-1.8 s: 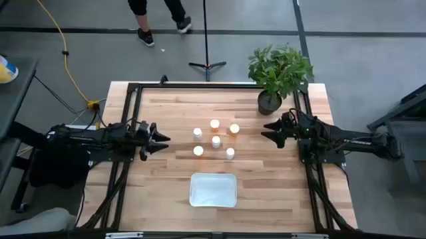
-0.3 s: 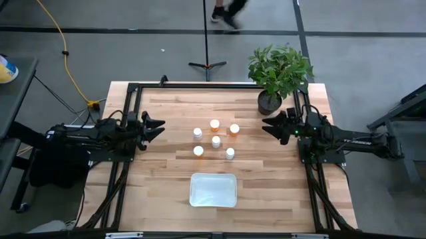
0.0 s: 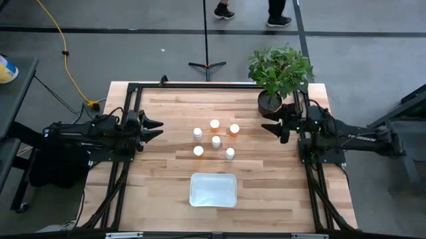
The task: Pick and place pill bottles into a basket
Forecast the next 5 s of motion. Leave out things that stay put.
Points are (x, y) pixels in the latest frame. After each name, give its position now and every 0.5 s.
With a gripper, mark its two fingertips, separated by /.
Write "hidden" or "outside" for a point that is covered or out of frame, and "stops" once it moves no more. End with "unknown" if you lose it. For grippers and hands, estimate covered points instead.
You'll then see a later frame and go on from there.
robot's left gripper: (164, 124)/(163, 131) (161, 127)/(162, 136) (165, 129)/(166, 138) (166, 126)/(168, 135) (171, 127)/(172, 137) (177, 129)/(178, 138) (178, 124)/(180, 134) (182, 124)/(184, 133) (183, 128)/(185, 137) (186, 125)/(188, 135) (186, 123)/(187, 132)
robot's right gripper: (259, 125)/(261, 116) (250, 126)/(253, 114) (245, 131)/(247, 120) (240, 131)/(242, 120) (238, 132)/(241, 121) (236, 135)/(240, 124) (235, 134)/(239, 123) (227, 130)/(231, 119) (231, 134)/(236, 123) (230, 138)/(236, 126) (231, 132)/(237, 121)

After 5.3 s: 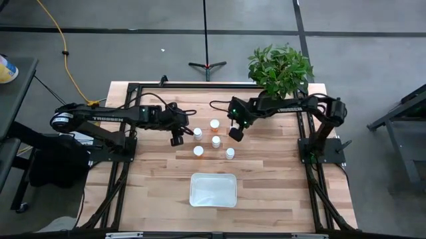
robot's left gripper: (186, 120)/(187, 130) (185, 120)/(187, 129) (185, 120)/(187, 129) (185, 120)/(187, 129) (185, 120)/(187, 129) (185, 120)/(187, 129) (188, 122)/(189, 131) (193, 122)/(193, 131) (189, 116)/(190, 126) (197, 130)/(195, 139) (198, 124)/(196, 132)
robot's right gripper: (230, 135)/(237, 124) (229, 136)/(235, 126) (230, 133)/(234, 127) (230, 134)/(233, 129) (223, 133)/(226, 126) (218, 136)/(220, 128) (213, 162)/(217, 153) (204, 182)/(208, 174) (202, 186)/(205, 178) (201, 186)/(203, 178) (197, 184)/(199, 175)

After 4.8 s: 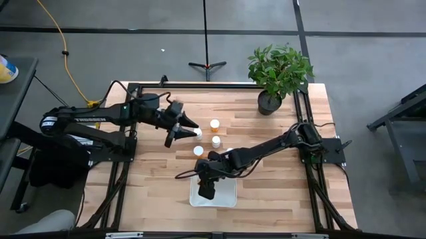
robot's left gripper: (198, 127)/(196, 135) (194, 122)/(193, 131) (184, 125)/(183, 134) (181, 125)/(180, 134) (179, 127)/(178, 136) (172, 123)/(173, 132) (158, 124)/(159, 134) (155, 122)/(157, 132) (155, 123)/(157, 132) (155, 123)/(157, 132) (156, 127)/(157, 136)
robot's right gripper: (198, 184)/(201, 175) (196, 189)/(199, 180) (195, 191)/(198, 182) (194, 191)/(197, 179) (193, 191)/(194, 178) (206, 164)/(208, 150) (214, 155)/(215, 142) (215, 145)/(217, 133) (214, 147)/(216, 136) stops

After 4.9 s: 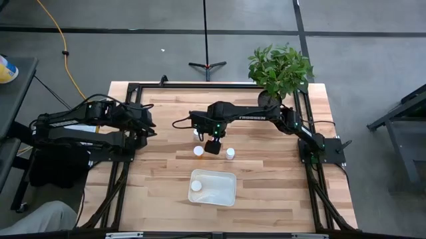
white pill bottle: hidden (216, 142) (216, 142) (216, 142) (216, 142) (216, 142) (217, 143) (218, 147) (218, 151) hidden hidden
robot's right gripper: (215, 147)/(218, 136) (213, 143)/(218, 133) (210, 144)/(219, 133) (213, 144)/(222, 133) (214, 145)/(223, 134) (214, 144)/(221, 136) (216, 144)/(219, 139) (216, 148)/(219, 143) (218, 152)/(221, 146) (218, 148)/(221, 143) (214, 162)/(217, 156)

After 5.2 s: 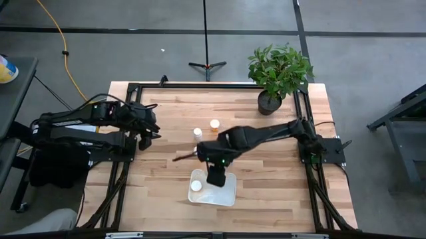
orange pill bottle with white cap: (196, 187) (196, 187) (196, 186) (196, 186) (195, 187) (195, 194) (196, 197) stops
robot's right gripper: (213, 172)/(214, 165) (209, 177)/(211, 171) (205, 179)/(207, 173) (202, 176)/(204, 170) (200, 179)/(202, 173) (200, 184)/(202, 177) (200, 184)/(202, 178) (207, 190)/(209, 183) (207, 193)/(209, 187) (206, 195)/(208, 188) (200, 190)/(202, 183)

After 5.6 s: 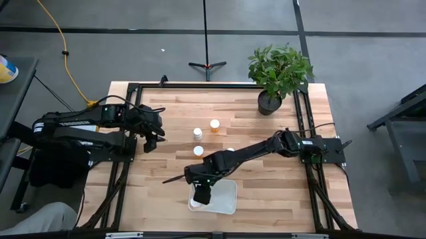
robot's right gripper: (200, 192)/(202, 184) (197, 186)/(200, 178) (201, 176)/(202, 166) (205, 162)/(207, 150) (197, 153)/(202, 141) (192, 151)/(198, 139) (194, 153)/(202, 139) (194, 158)/(202, 145) (194, 159)/(201, 148) (195, 159)/(200, 150) (196, 158)/(199, 152)

